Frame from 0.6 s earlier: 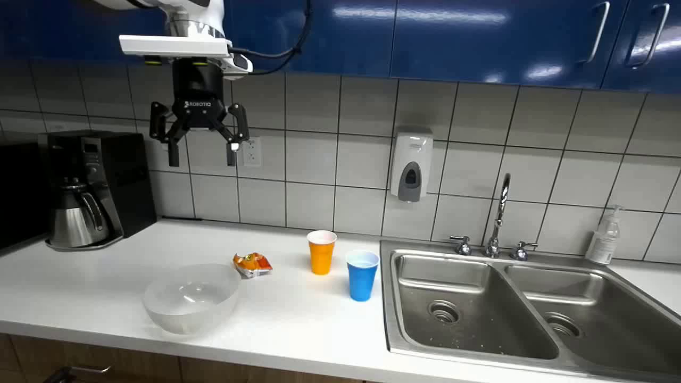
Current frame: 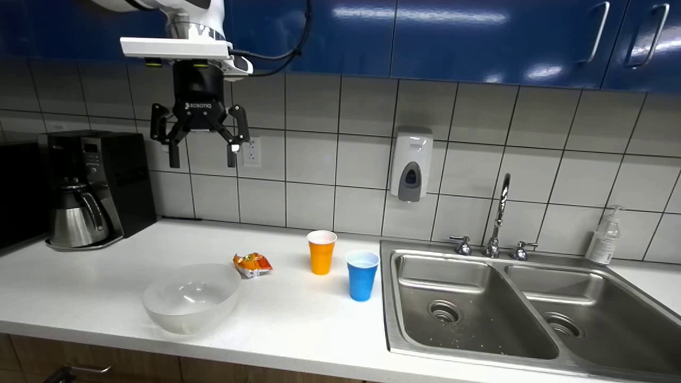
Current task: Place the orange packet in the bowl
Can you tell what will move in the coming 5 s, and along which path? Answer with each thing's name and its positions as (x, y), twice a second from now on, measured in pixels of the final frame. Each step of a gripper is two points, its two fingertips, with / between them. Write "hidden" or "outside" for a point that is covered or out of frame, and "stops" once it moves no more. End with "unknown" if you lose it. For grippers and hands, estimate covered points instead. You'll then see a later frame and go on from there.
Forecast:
gripper: (232, 167)/(179, 168) (241, 196)/(192, 198) (246, 228)/(204, 231) (248, 240)/(211, 243) (256, 241)/(225, 242) (258, 245)/(230, 246) (257, 251)/(232, 250) (260, 258)/(236, 257) (261, 256)/(237, 255) (257, 258)/(243, 257) (253, 260)/(252, 260)

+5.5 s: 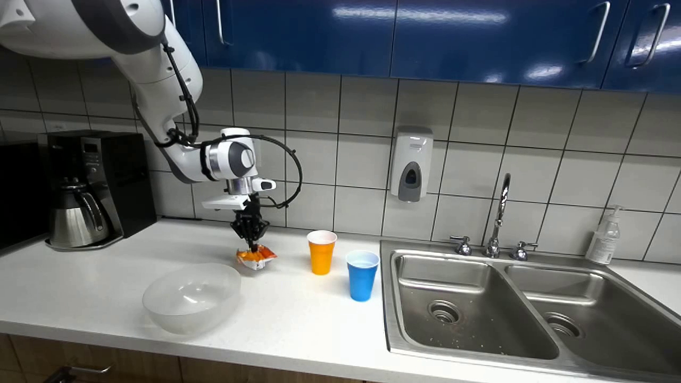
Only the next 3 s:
orange snack packet: (256, 256) (242, 241) (214, 247) (186, 270) (187, 284) (191, 304) (191, 307)
gripper: (255, 252)/(255, 252) (242, 235)/(242, 235) (212, 238)/(211, 238) (182, 265)/(182, 265) (185, 275)/(185, 276) (191, 288)/(187, 288) (203, 270)/(178, 271)

